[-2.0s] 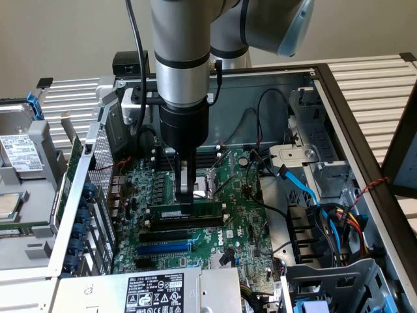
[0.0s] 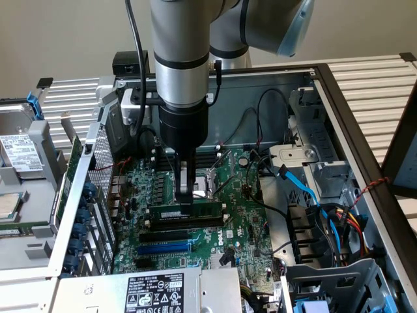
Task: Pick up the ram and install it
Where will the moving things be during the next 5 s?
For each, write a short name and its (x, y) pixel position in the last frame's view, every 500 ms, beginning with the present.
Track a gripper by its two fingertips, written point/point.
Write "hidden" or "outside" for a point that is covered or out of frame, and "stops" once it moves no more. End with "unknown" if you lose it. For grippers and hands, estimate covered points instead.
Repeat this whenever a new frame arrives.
black robot gripper: (186, 214)/(186, 212) (186, 214)/(186, 212) (186, 215)/(186, 213) (186, 215)/(186, 213) (186, 216)/(186, 214) (186, 216)/(186, 214) (186, 216)/(186, 214) (186, 217)/(186, 215) (186, 217)/(186, 214) (186, 220)/(185, 212) (186, 222)/(185, 209)

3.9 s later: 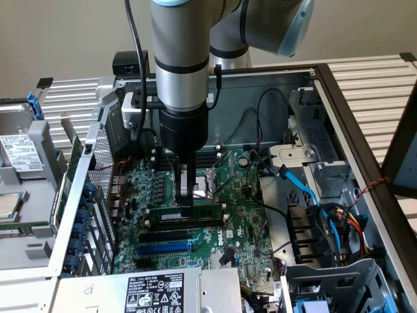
black robot gripper: (186, 217)/(186, 215) (186, 219)/(185, 212) (186, 222)/(185, 209) (186, 224)/(184, 206) (186, 224)/(184, 206) (186, 224)/(184, 206) (186, 224)/(184, 205) (186, 221)/(185, 208) (186, 217)/(185, 213) stops

